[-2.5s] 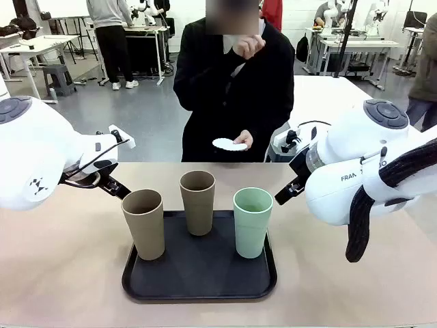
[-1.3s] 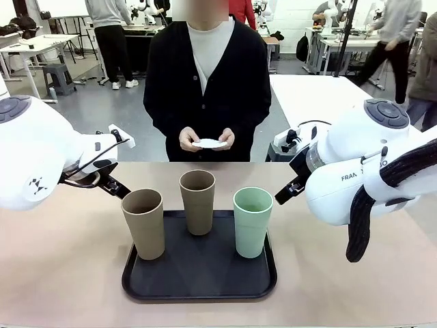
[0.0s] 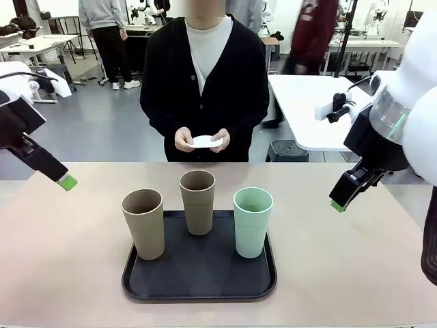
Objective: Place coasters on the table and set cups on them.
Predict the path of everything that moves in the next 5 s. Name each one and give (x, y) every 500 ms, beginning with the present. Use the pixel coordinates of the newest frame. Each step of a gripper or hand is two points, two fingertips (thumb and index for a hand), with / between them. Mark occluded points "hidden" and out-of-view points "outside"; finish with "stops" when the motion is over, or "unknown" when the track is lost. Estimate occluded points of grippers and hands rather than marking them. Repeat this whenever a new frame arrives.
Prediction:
white scalloped coaster: (204, 141) (205, 141) (205, 140) (206, 139) (206, 138) (206, 138) (207, 136) (208, 134) hidden (201, 186) (201, 186)
white scalloped coaster: (206, 142) (206, 141) (206, 140) (206, 139) (207, 139) (208, 139) (213, 137) (218, 133) (219, 127) (213, 129) (201, 135)
white scalloped coaster: (206, 142) (207, 142) (207, 141) (207, 140) (208, 140) (209, 140) (214, 137) (219, 134) (219, 127) (213, 129) (201, 135)
hand on the left: (192, 143)/(194, 148) (193, 141)/(195, 147) (195, 140)/(196, 146) (195, 139)/(197, 145) (195, 138)/(197, 144) (196, 138)/(198, 144) (196, 135)/(200, 140) (194, 142)/(197, 147) (187, 177)/(182, 184) (192, 169)/(182, 177) (190, 145)/(189, 151)
hand on the right: (212, 139)/(211, 149) (212, 139)/(211, 147) (212, 139)/(212, 145) (213, 138)/(211, 145) (214, 137)/(210, 144) (215, 137)/(211, 144) (221, 135)/(214, 140) (225, 131)/(215, 136) (224, 125)/(213, 129) (218, 128)/(206, 131) (206, 134)/(197, 139)
robot's left gripper: (72, 186)/(50, 168) (77, 168)/(60, 164) (7, 119)/(16, 148) outside outside stops
robot's right gripper: (368, 183)/(337, 206) (370, 179)/(341, 186) (436, 167)/outside outside outside outside stops

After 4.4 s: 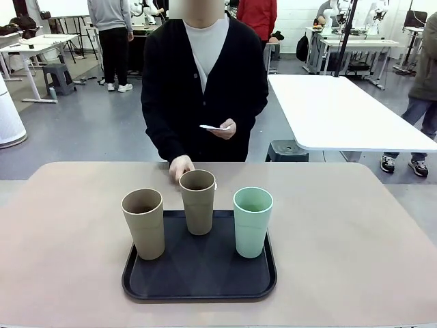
white scalloped coaster: (215, 128) (203, 134) (194, 137) (196, 137) (204, 137) (210, 137) stops
white scalloped coaster: (215, 128) (203, 134) (194, 138) (196, 138) (204, 137) (210, 137) stops
hand on the left: (192, 174)/(180, 182) (190, 150)/(188, 156) (188, 136)/(190, 141) (189, 137)/(191, 141) (197, 136)/(199, 141) (202, 136)/(205, 141) stops
hand on the right: (221, 126)/(208, 130) (208, 132)/(199, 137) (200, 136)/(192, 142) (201, 135)/(194, 142) (212, 135)/(205, 142) (218, 136)/(211, 143) stops
robot's left gripper: outside outside outside (17, 176)/(16, 154) (17, 194)/(26, 163) (36, 196)/(49, 168) (56, 190)/(74, 160) (60, 220)/(81, 194) (65, 222)/(85, 196) (68, 223)/(89, 198) (95, 230)/(112, 203)

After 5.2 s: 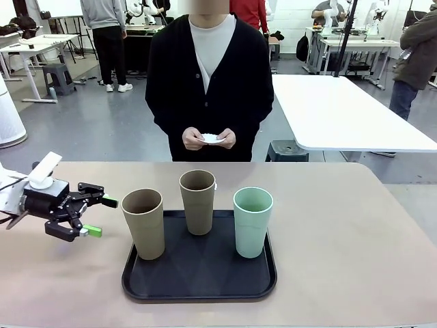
brown plastic cup: (145, 224) (145, 224) (145, 224) (145, 224) (143, 220) (134, 201) (125, 181) (112, 149) (109, 129) (124, 118) (162, 104)
robot's left gripper: (101, 233)/(117, 206) (114, 236)/(130, 209) (125, 237)/(141, 210) (136, 239)/(153, 213) (143, 242)/(160, 216) (148, 241)/(163, 219) (141, 226)/(159, 203) (104, 149)/(134, 128) (107, 150)/(134, 131) (129, 127)/(147, 112) (168, 114)/(176, 101)

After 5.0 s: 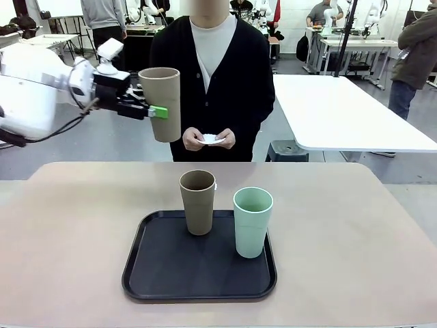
brown plastic cup: (162, 104) (181, 117) (187, 123) (188, 124) (192, 133) (199, 145) (201, 153) (202, 154) (203, 156) (203, 159) (203, 161)
robot's left gripper: (168, 114)/(176, 101) (190, 131)/(196, 117) (193, 134)/(199, 119) (193, 135)/(199, 120) (199, 143)/(205, 130) (204, 156)/(209, 144) (207, 163)/(210, 151) (207, 163)/(210, 151) (207, 165)/(211, 152) (208, 170)/(212, 158) (209, 172)/(212, 159)

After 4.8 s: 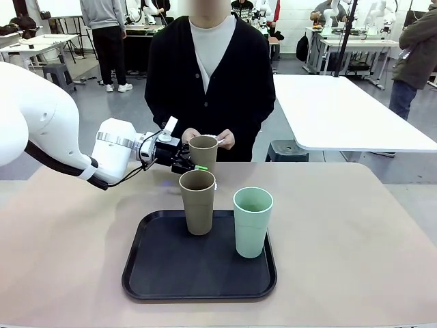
robot's left gripper: (208, 172)/(212, 159) (209, 172)/(213, 160) (208, 173)/(212, 160) (207, 174)/(212, 159) (205, 175)/(209, 161) (201, 175)/(205, 161) (195, 178)/(200, 165) (177, 175)/(180, 160) (126, 166)/(128, 147) (134, 154)/(117, 140) (135, 154)/(118, 141)

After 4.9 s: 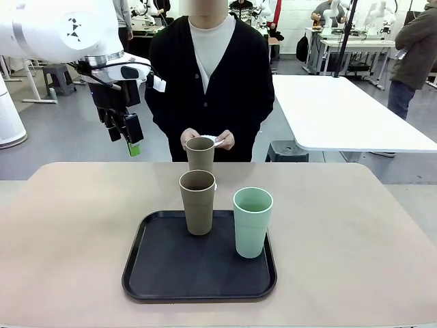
white scalloped coaster: (208, 140) (208, 141) (209, 141) (208, 141) (202, 140) (173, 135) (104, 183) (90, 195) stops
hand on the left: (199, 139)/(200, 146) (199, 140)/(199, 148) (199, 140)/(199, 148) (198, 140)/(197, 148) (192, 138)/(191, 146) (165, 133)/(167, 139) (98, 179)/(91, 177) (106, 169)/(99, 169) (175, 149)/(175, 153) (189, 144)/(191, 149) (189, 144)/(191, 149)
hand on the right: (216, 140)/(213, 146) (216, 141)/(214, 148) (217, 141)/(214, 148) (217, 141)/(214, 148) (216, 141)/(214, 148) (216, 141)/(214, 148) (219, 141)/(218, 147) (216, 141)/(215, 147) (210, 140)/(209, 147) (205, 140)/(205, 147) (204, 139)/(205, 147)
robot's left gripper: (135, 154)/(118, 141) (126, 136)/(111, 139) (34, 143)/(30, 166) outside/(14, 176) outside/(8, 175) outside/(8, 177) outside/(8, 177) outside/(8, 177) outside/(8, 177) outside/(9, 175) (53, 130)/(53, 134)

